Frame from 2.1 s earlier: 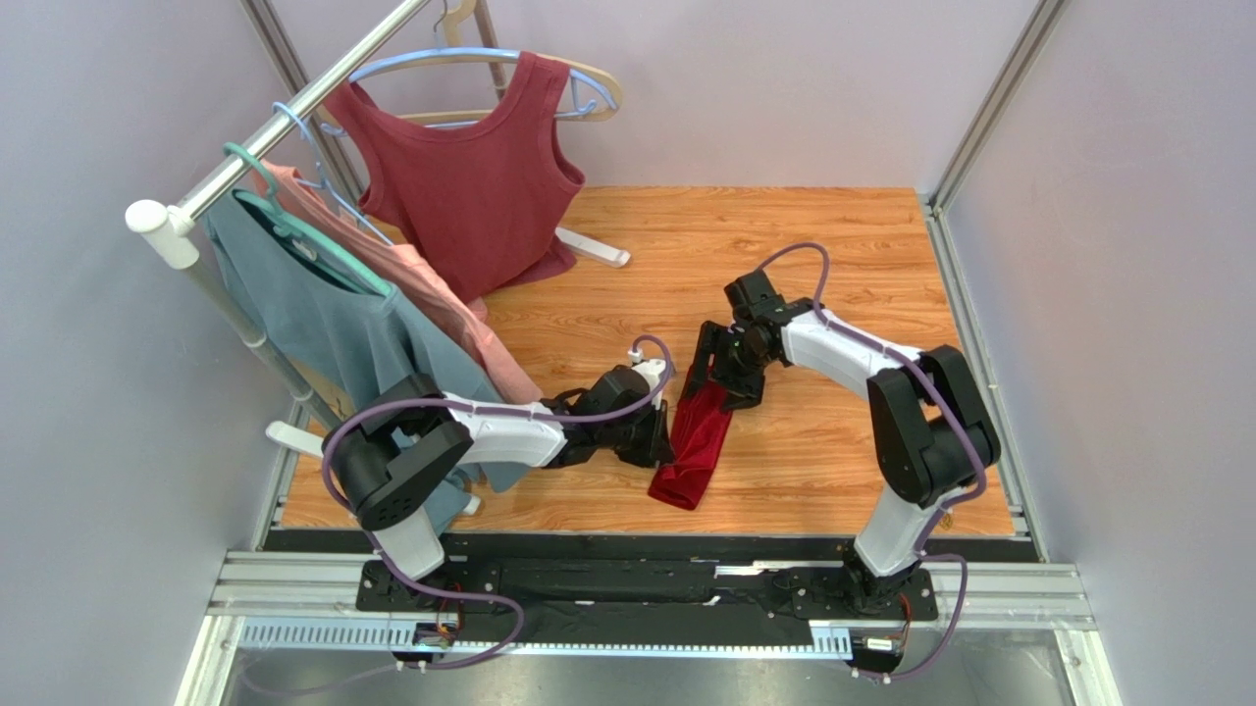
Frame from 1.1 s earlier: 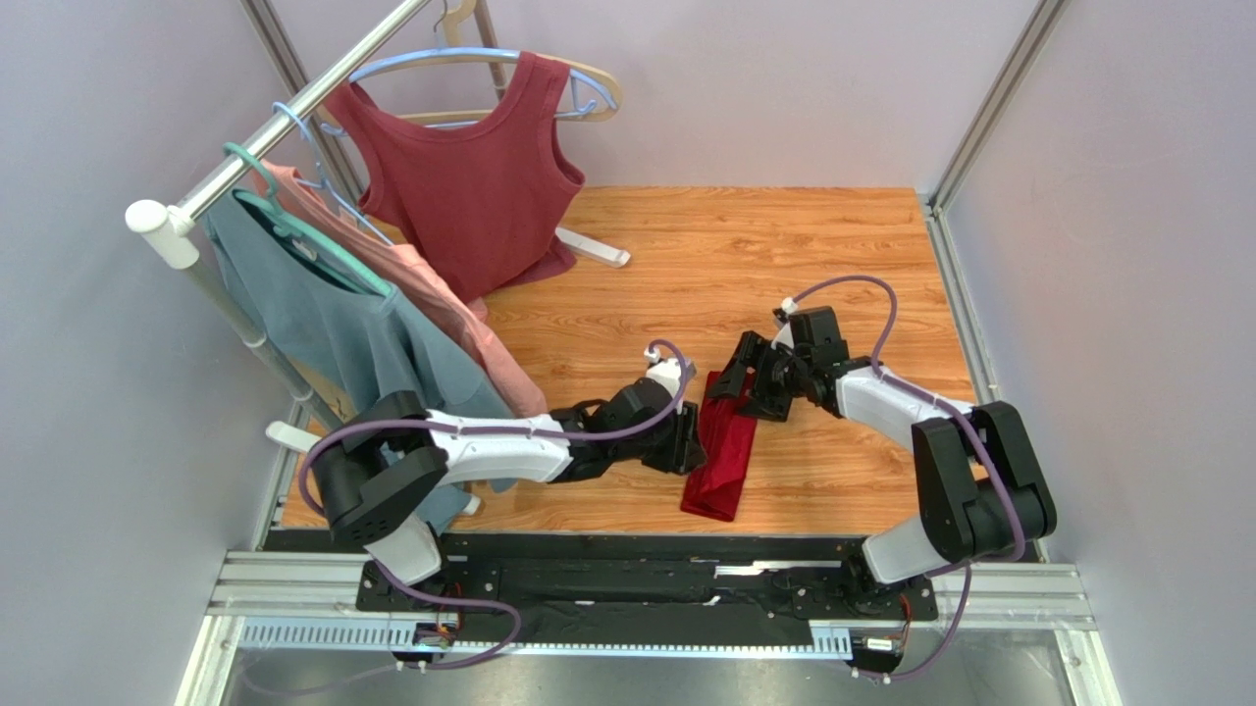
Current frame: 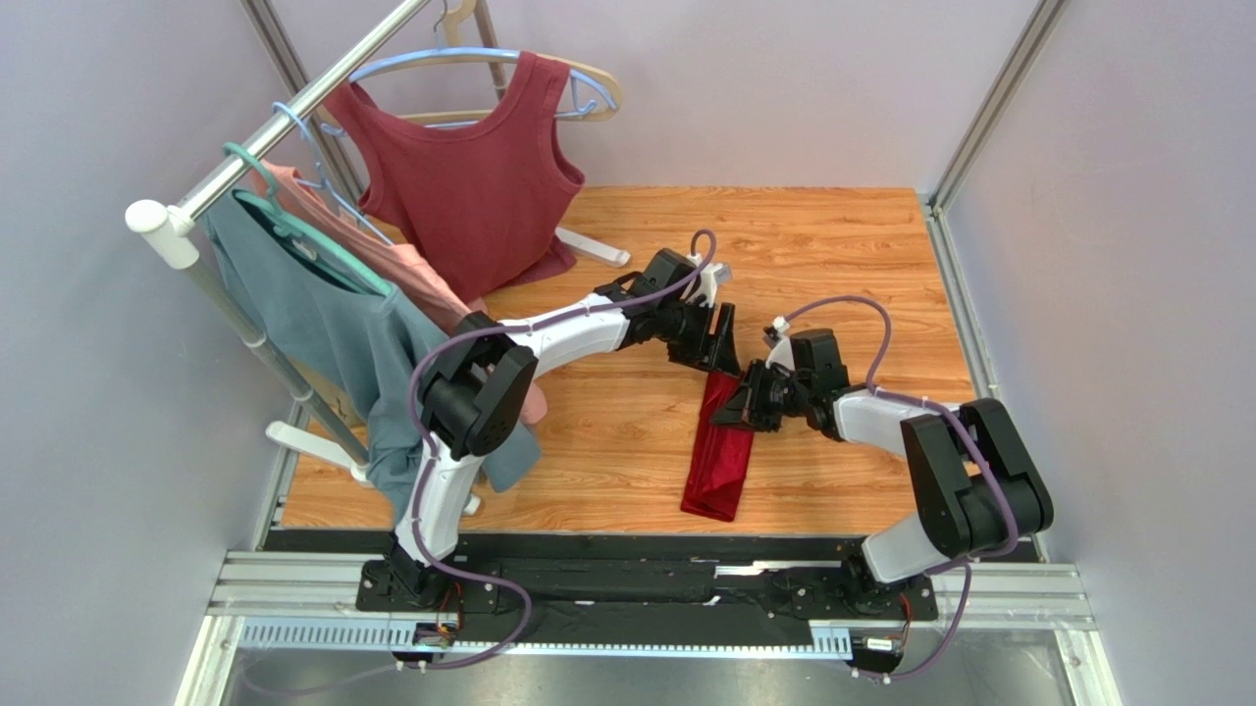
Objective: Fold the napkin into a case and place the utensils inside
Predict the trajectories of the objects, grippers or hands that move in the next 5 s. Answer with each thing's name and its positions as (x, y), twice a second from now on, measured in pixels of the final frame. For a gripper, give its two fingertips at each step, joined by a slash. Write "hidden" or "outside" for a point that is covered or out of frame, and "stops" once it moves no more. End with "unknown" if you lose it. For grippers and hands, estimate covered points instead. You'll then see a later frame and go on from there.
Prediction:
robot's left gripper: (716, 371)/(740, 375) (740, 384)/(748, 386) (725, 394)/(725, 394) (725, 386)/(729, 386) (719, 380)/(723, 380) stops
robot's right gripper: (711, 418)/(711, 418) (714, 424)/(714, 424) (746, 396)/(756, 400) (735, 382)/(745, 389) (728, 381)/(741, 388) (730, 384)/(734, 386) (730, 386)/(730, 386) (736, 371)/(746, 376) (739, 379)/(744, 381) (735, 375)/(735, 375) (722, 374)/(722, 374)

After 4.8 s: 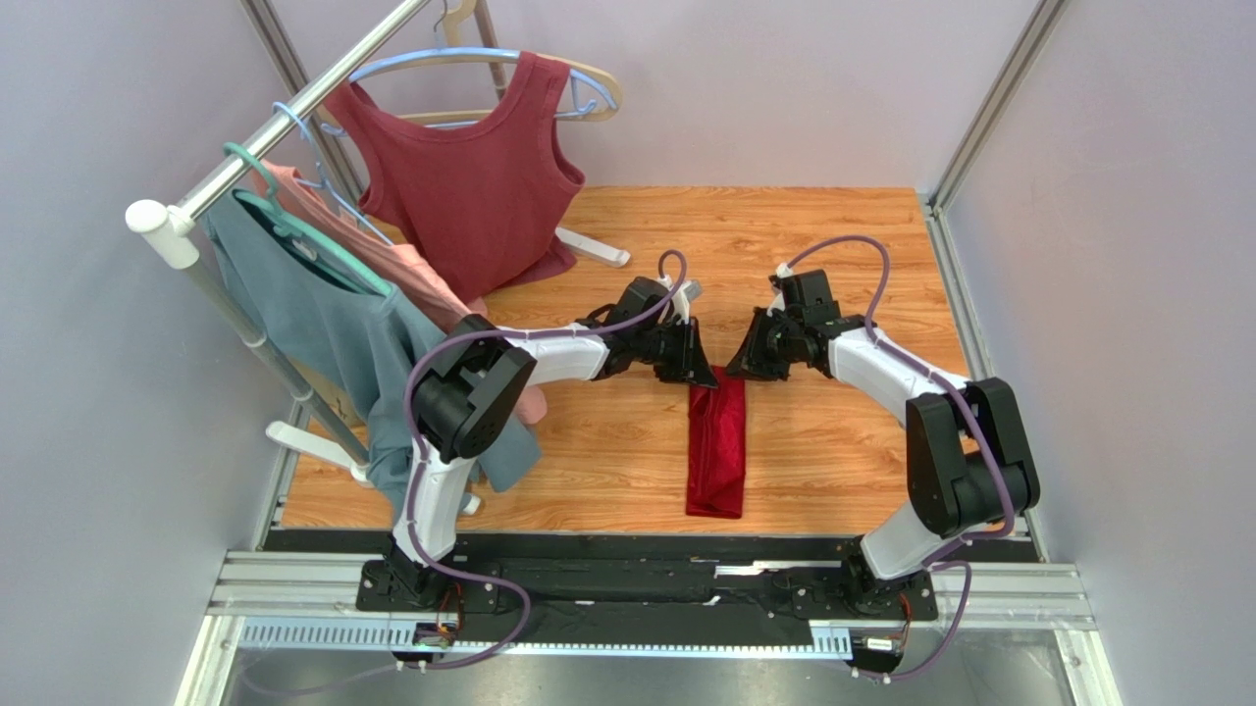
robot's left gripper: (716, 383)/(716, 383) (709, 389)/(719, 389) (705, 393)/(725, 393) (710, 397)/(716, 397) (712, 394)/(712, 394) (707, 394)/(707, 394) (703, 396)/(703, 396) (706, 395)/(706, 395) (691, 398)/(715, 386) stops
robot's right gripper: (727, 373)/(727, 373) (718, 378)/(718, 378) (711, 376)/(711, 376) (703, 380)/(703, 380) (712, 371)/(731, 380) (704, 414)/(727, 411) (689, 409)/(706, 404) stops

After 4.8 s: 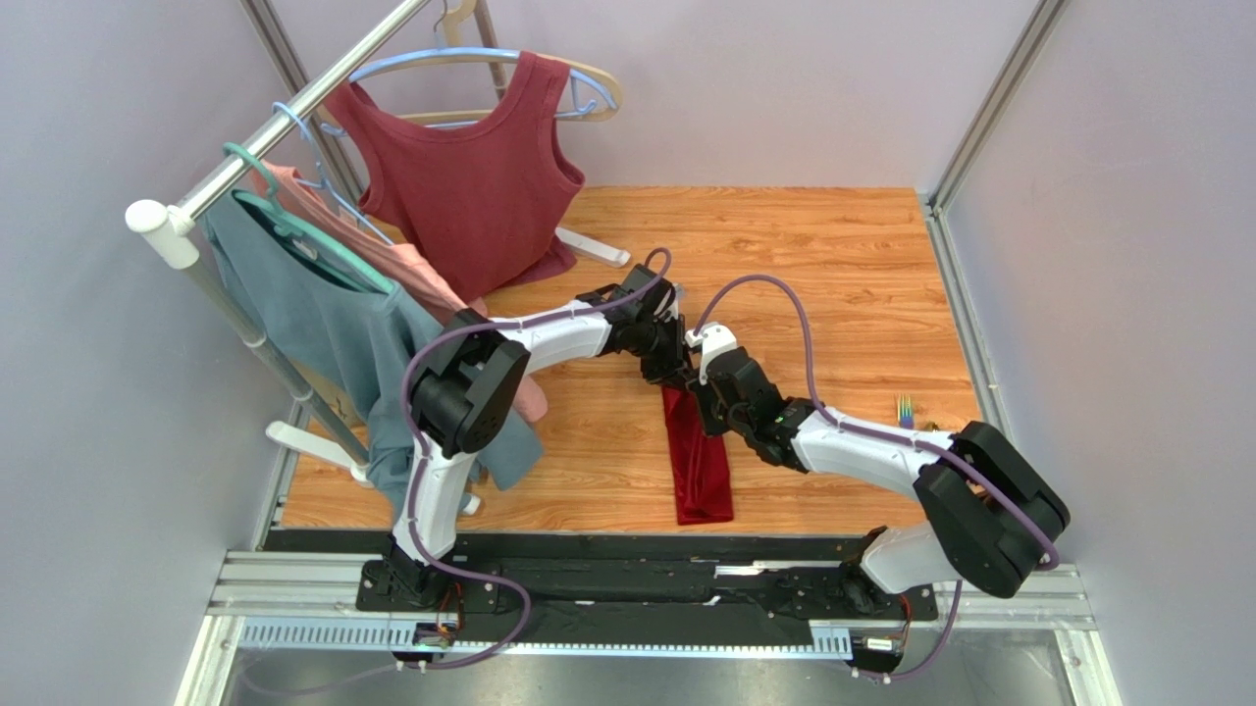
robot's left gripper: (698, 389)/(698, 389) (695, 389)/(695, 389) (688, 389)/(700, 385) (694, 377)/(695, 377) (694, 378)/(694, 378) (691, 386)/(691, 386) (691, 385)/(691, 385) (692, 386)/(692, 386) (693, 385)/(693, 385) (682, 387)/(697, 380) (658, 379)/(665, 380)

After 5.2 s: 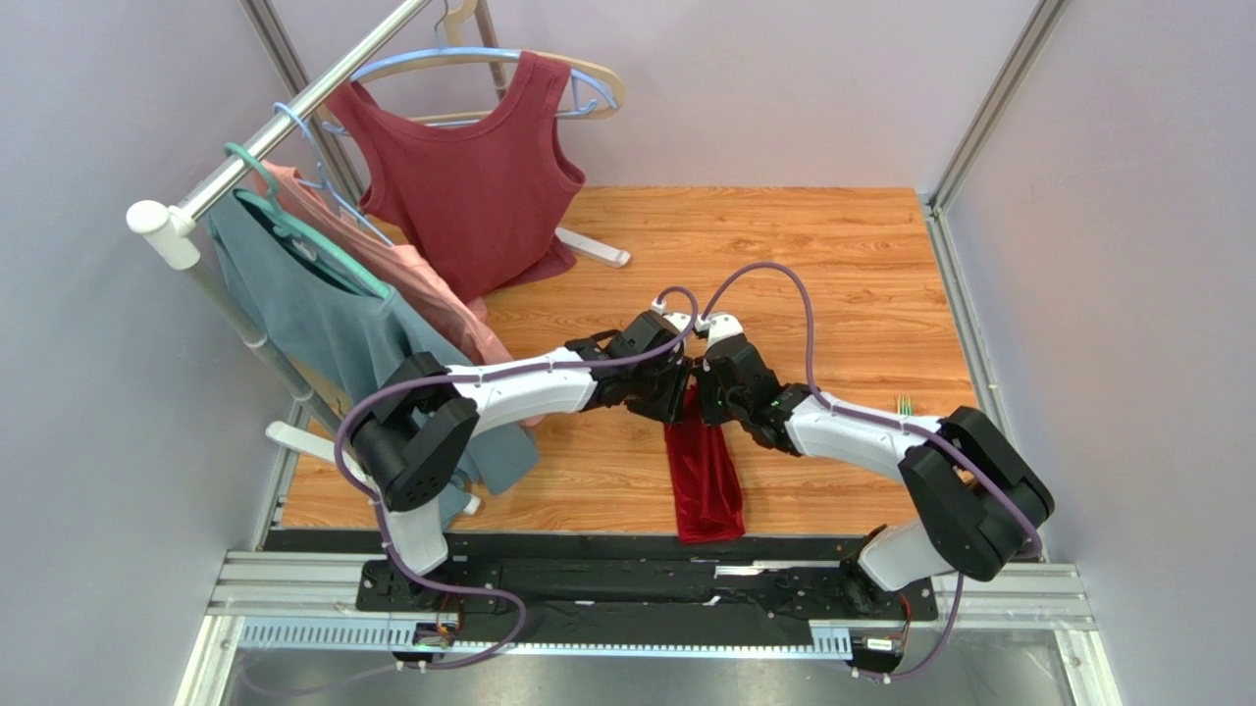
red cloth napkin: (703, 467) (704, 473) (706, 465) (706, 449) (706, 451) (701, 453) (699, 454) (699, 458) (695, 466) (676, 472) (672, 465)
robot's left gripper: (664, 409)/(680, 414) (671, 408)/(679, 411) (669, 408)/(677, 410) (678, 378)/(688, 381) (672, 398)/(686, 402) (663, 401)/(676, 405) (660, 390)/(676, 396) (668, 397)/(672, 398) stops
robot's right gripper: (700, 401)/(700, 401) (700, 408)/(700, 408) (709, 397)/(709, 397) (702, 379)/(702, 379) (701, 380)/(701, 380) (699, 384)/(699, 384) (700, 387)/(700, 387) (700, 389)/(700, 389) (687, 399)/(687, 399) (679, 422)/(679, 422) (678, 414)/(678, 414)

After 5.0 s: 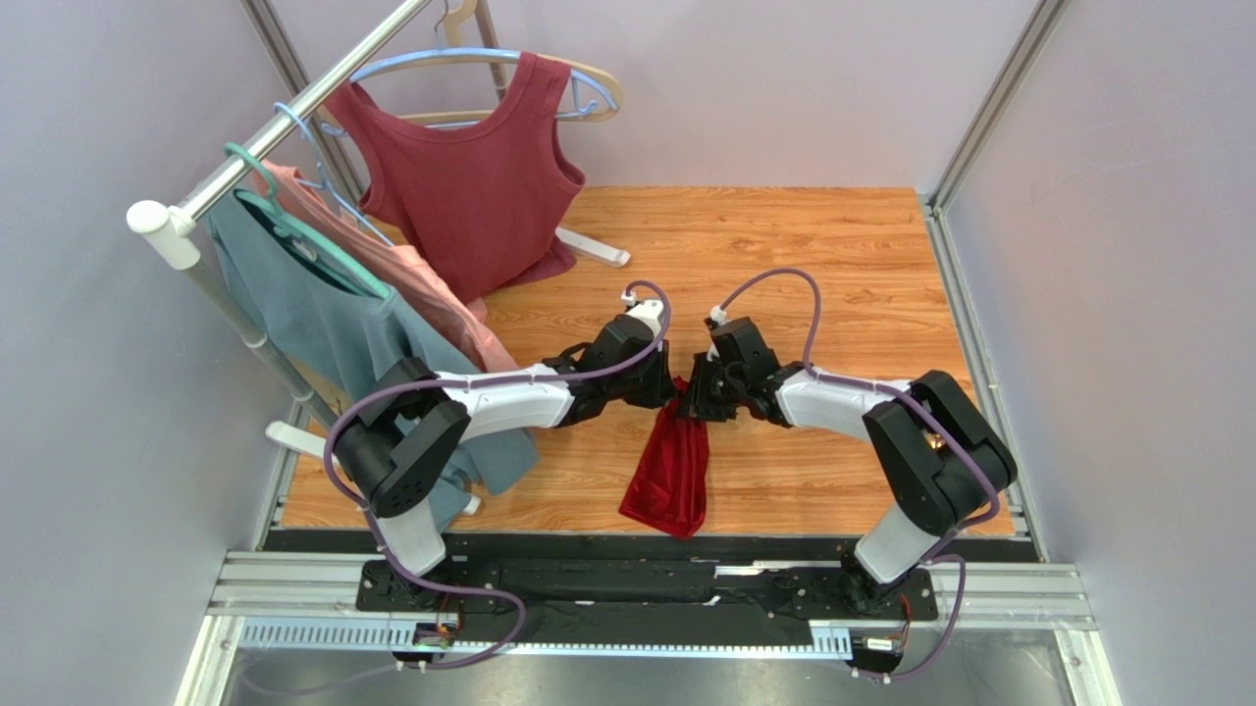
red cloth napkin: (671, 465) (679, 459) (683, 459) (688, 467) (691, 471) stops
robot's left gripper: (676, 392)/(676, 392) (679, 396)/(679, 396) (675, 396)/(675, 396) (669, 398)/(669, 398) (672, 400)/(672, 400) (675, 404)/(675, 404) (676, 405)/(676, 405) (680, 412)/(680, 412) (675, 409)/(675, 409) (676, 416)/(676, 416) (671, 419)/(671, 419)

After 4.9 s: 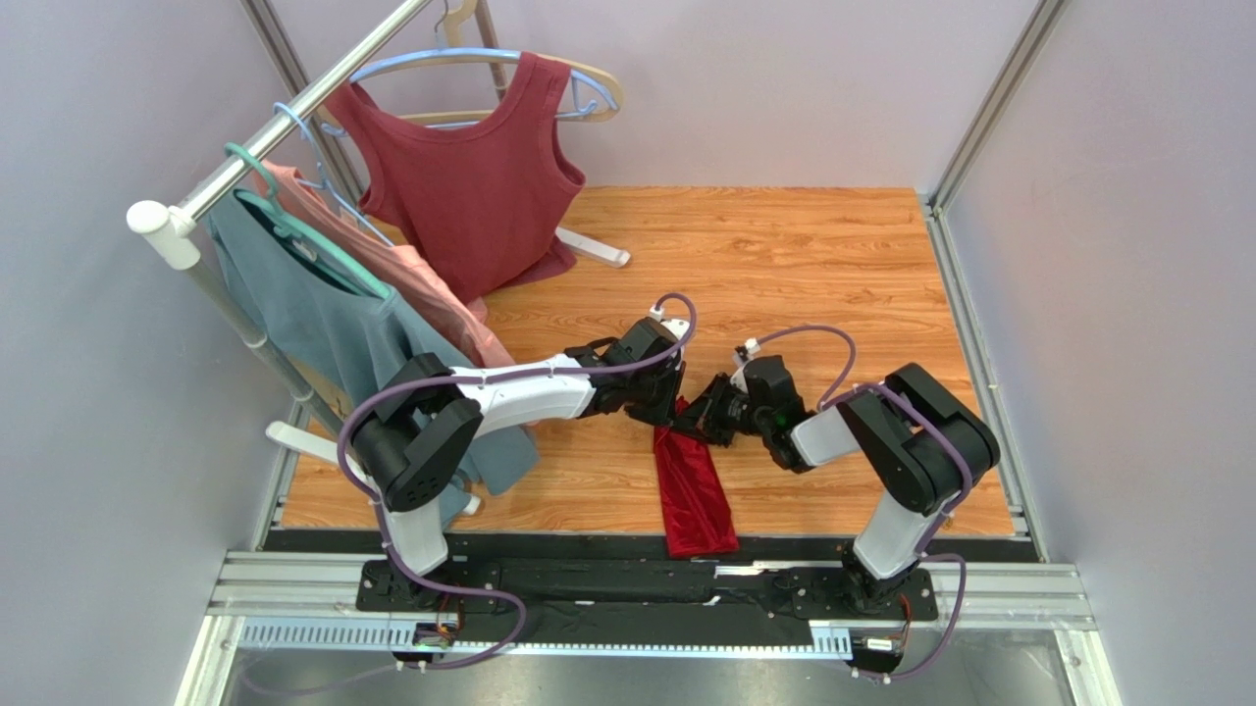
red cloth napkin: (693, 481) (691, 481) (691, 481) (691, 480) (689, 479) (692, 480) (693, 481) (693, 481) (701, 474) (693, 449) (693, 449)
robot's left gripper: (675, 421)/(675, 421) (666, 416)/(674, 418) (664, 407)/(664, 407) (655, 426)/(655, 426) (657, 422)/(657, 422) (673, 416)/(673, 416) (675, 416)/(675, 416) (637, 451)/(655, 454) (659, 484)/(670, 485) (654, 445)/(673, 447) (672, 479)/(707, 481)
robot's right gripper: (665, 422)/(665, 422) (677, 419)/(677, 419) (685, 417)/(685, 417) (671, 427)/(671, 427) (658, 424)/(658, 424) (667, 426)/(667, 426) (694, 423)/(694, 423) (711, 442)/(711, 442) (734, 476)/(734, 476) (728, 453)/(728, 453) (734, 448)/(734, 448)

